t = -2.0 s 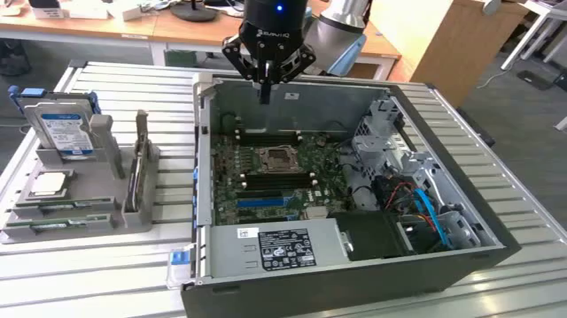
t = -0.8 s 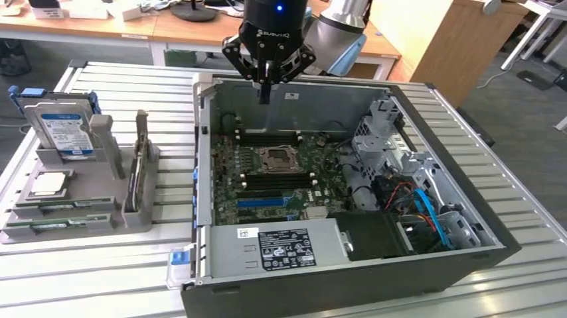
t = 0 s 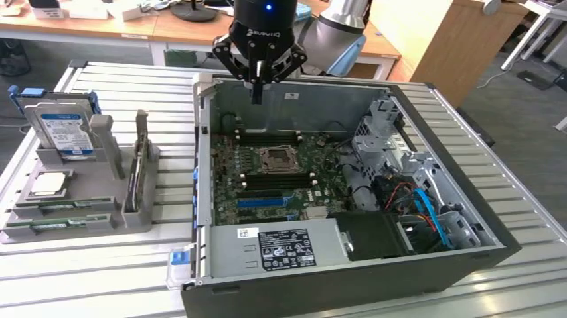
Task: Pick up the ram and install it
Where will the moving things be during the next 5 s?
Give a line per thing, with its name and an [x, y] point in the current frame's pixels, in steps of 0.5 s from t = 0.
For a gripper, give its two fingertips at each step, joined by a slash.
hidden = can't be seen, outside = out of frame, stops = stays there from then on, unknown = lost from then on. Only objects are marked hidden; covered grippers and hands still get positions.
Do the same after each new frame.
black two-finger gripper: [254, 103]/[260, 103] [245, 103]/[250, 103] [235, 103]/[240, 103] [224, 103]/[229, 103] [213, 103]/[218, 103] [200, 103]/[205, 103] [187, 103]/[193, 103] [176, 103]/[181, 103] [166, 103]/[171, 103] [157, 103]/[162, 103] [149, 103]/[154, 103]

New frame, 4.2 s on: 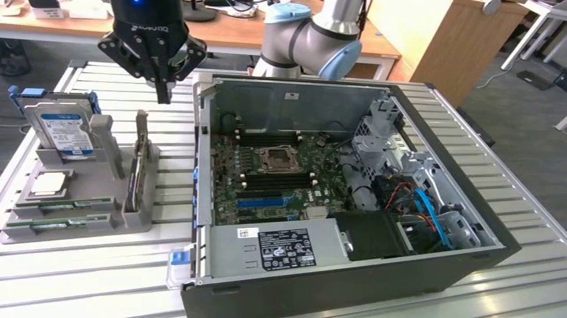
black two-finger gripper: [162, 103]/[167, 103] [154, 103]/[159, 103] [146, 103]/[151, 103] [137, 103]/[143, 103] [127, 102]/[132, 102] [117, 102]/[122, 102] [106, 102]/[111, 102] [96, 102]/[101, 102] [85, 102]/[91, 102] [75, 103]/[81, 103] [66, 103]/[71, 103]

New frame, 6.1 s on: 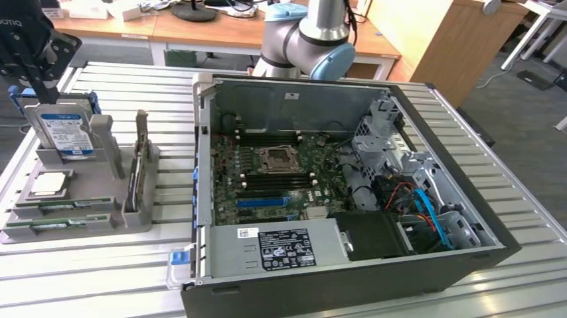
black two-finger gripper: [46, 103]/[51, 103] [46, 104]/[51, 104] [44, 106]/[50, 106] [42, 110]/[47, 110] [39, 113]/[45, 113] [38, 115]/[44, 115] stops

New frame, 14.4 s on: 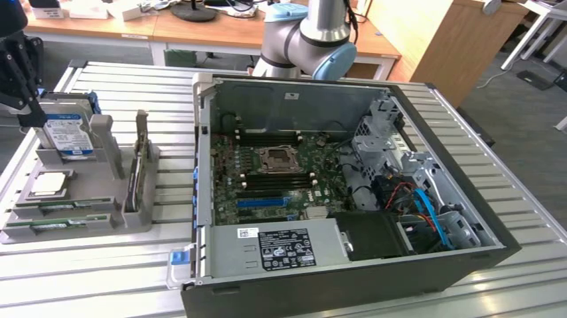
black two-finger gripper: [32, 126]/[35, 123] [32, 126]/[35, 123] [31, 128]/[36, 121] [28, 131]/[38, 119] [28, 131]/[38, 119] [28, 131]/[38, 119] [28, 131]/[38, 119] [30, 133]/[40, 122] [33, 138]/[43, 126] [36, 142]/[45, 131] [39, 148]/[48, 136]

